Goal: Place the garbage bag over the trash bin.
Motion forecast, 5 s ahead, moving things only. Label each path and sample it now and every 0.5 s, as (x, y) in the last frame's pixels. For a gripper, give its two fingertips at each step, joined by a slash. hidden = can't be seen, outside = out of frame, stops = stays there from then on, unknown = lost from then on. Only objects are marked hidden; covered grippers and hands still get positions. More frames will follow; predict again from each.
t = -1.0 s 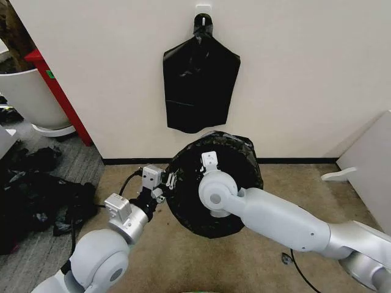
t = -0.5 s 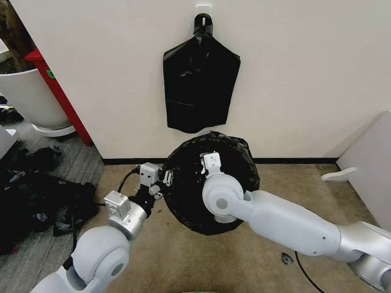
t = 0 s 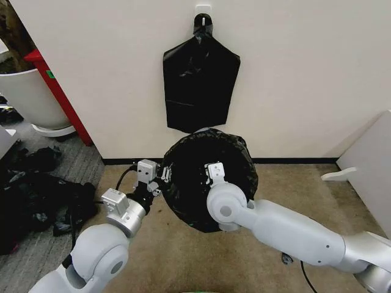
black garbage bag: (209, 179) (211, 182) (212, 185) (211, 188) (209, 189) (207, 189) (205, 190) (202, 193) (198, 197) (196, 200) (196, 200)
round white trash bin: (208, 181) (210, 184) (212, 187) (210, 190) (208, 191) (207, 191) (205, 191) (202, 194) (198, 198) (196, 201) (196, 201)
robot's left gripper: (172, 156)/(173, 156) (175, 154)/(175, 154) (177, 159)/(178, 159) (173, 162)/(173, 163) (180, 171)/(181, 171) (176, 166)/(177, 166) (170, 171)/(170, 171) (164, 179)/(164, 178) (165, 190)/(165, 190) (165, 198)/(165, 198) (165, 195)/(165, 195)
robot's right gripper: (208, 178)/(208, 178) (208, 177)/(207, 177) (207, 176)/(207, 176) (201, 173)/(201, 173) (207, 168)/(207, 168) (205, 169)/(205, 169) (200, 176)/(200, 176) (192, 173)/(192, 173) (209, 141)/(207, 142) (262, 136)/(243, 139) (271, 150)/(243, 152)

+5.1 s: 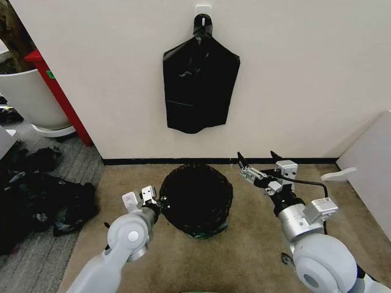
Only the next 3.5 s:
robot's left gripper: (167, 197)/(167, 196) (168, 199)/(170, 199) (162, 201)/(175, 197) (159, 197)/(180, 192) (144, 163)/(169, 166) (87, 167)/(119, 174) (88, 210)/(122, 214) (86, 209)/(120, 212)
robot's right gripper: (270, 151)/(242, 153) (267, 151)/(240, 153) (269, 149)/(241, 151) (266, 151)/(238, 153) (291, 156)/(262, 156) (306, 183)/(275, 183) (314, 206)/(279, 202) (313, 209)/(278, 205)

